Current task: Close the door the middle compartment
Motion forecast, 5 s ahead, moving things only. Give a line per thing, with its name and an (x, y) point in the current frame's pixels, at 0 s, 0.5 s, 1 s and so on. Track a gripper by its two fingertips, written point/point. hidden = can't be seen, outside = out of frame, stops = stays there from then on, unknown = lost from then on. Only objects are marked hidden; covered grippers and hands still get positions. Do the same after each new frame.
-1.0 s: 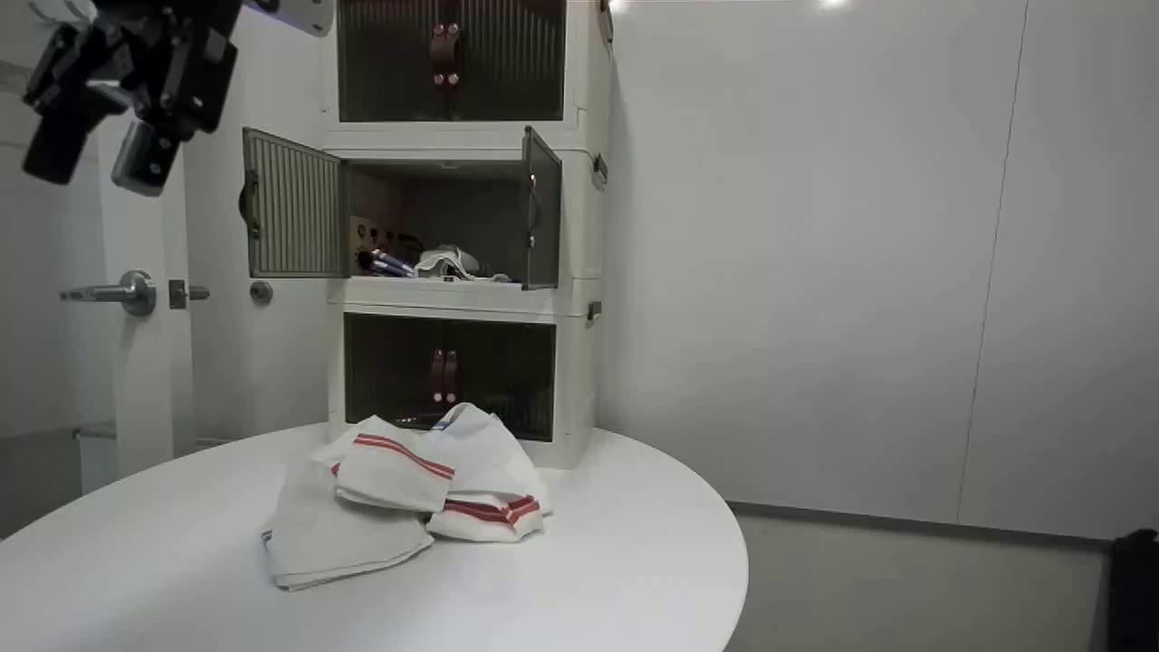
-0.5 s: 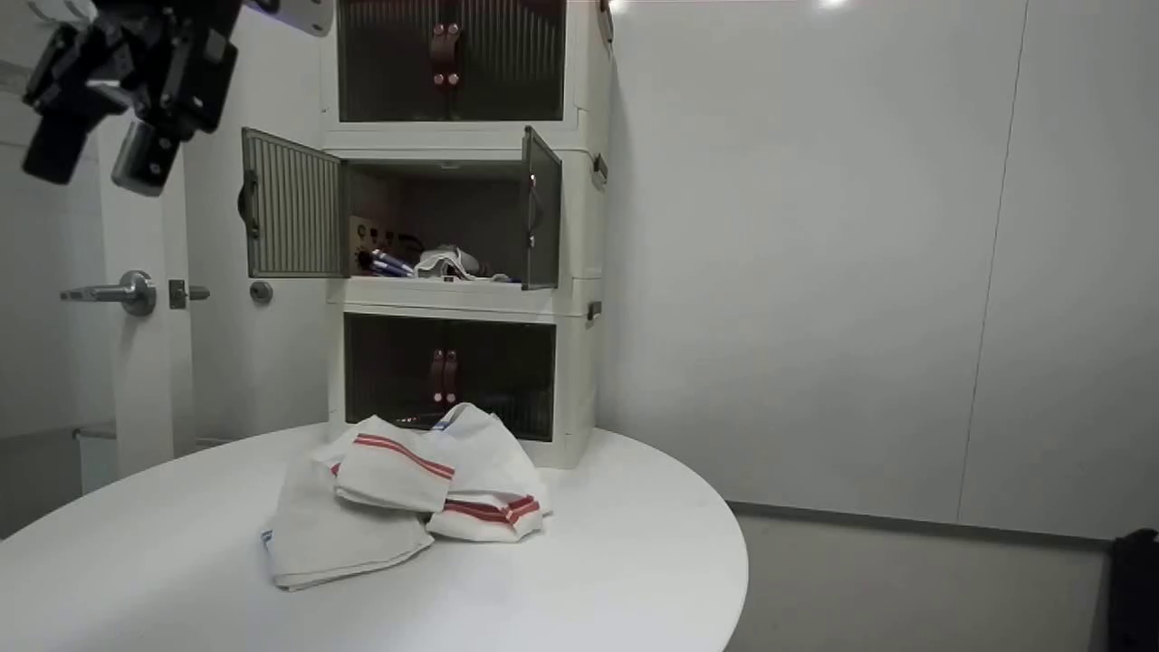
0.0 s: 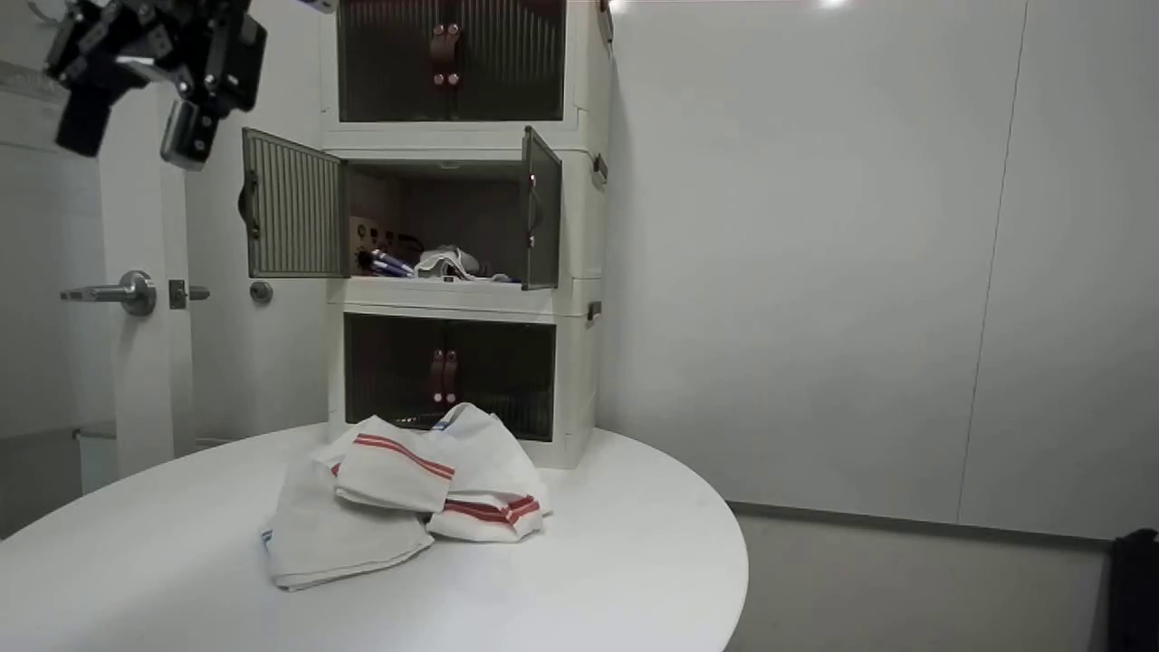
dark translucent cabinet door: (541, 212) (541, 212) (541, 212) (541, 212) (541, 212) (539, 212) (528, 214) (514, 214) stops
gripper: (176, 165)/(77, 155) (290, 62)/(191, 59) (425, 19)/(341, 29) (505, 71)/(431, 76) (546, 127)/(475, 126) (532, 151)/(464, 147) (520, 161)/(452, 154) (490, 158)/(422, 149) (477, 162)/(408, 148) (500, 153)/(432, 142) (520, 122)/(452, 92)

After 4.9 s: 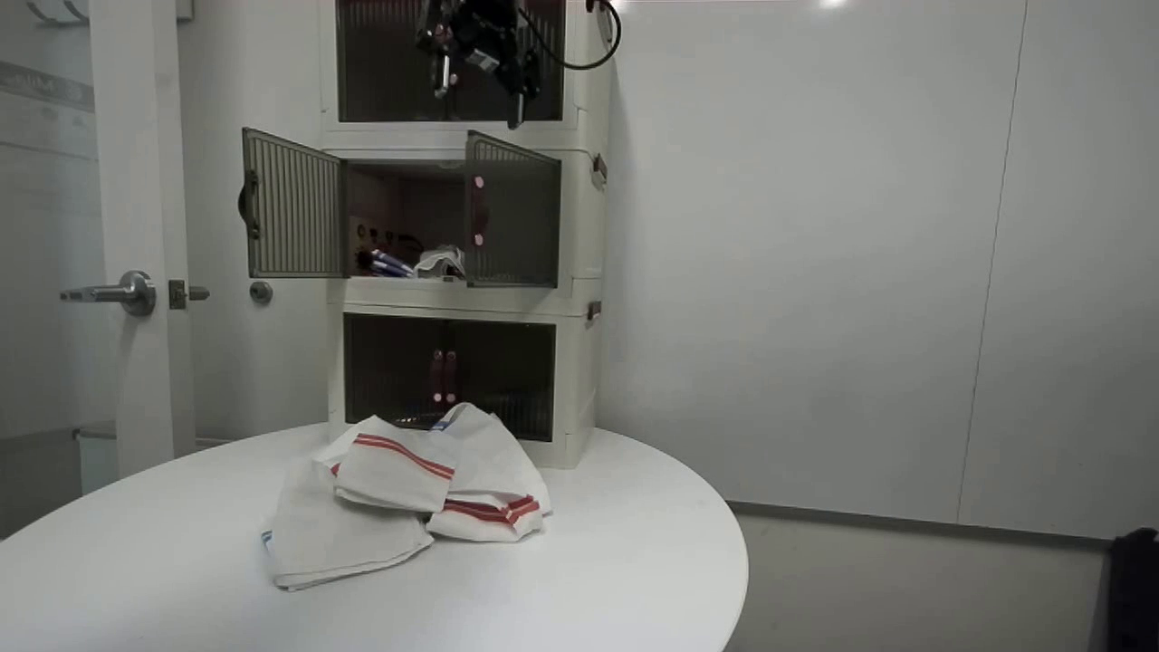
gripper: (515, 127)/(446, 98) (538, 136)/(480, 107) (528, 183)/(477, 155) (505, 204)/(458, 182) (494, 201)/(443, 192) (487, 212)/(429, 207) (489, 218)/(433, 213) (489, 212)/(439, 208) (492, 205)/(442, 201) (477, 197)/(423, 192) (456, 175)/(391, 169)

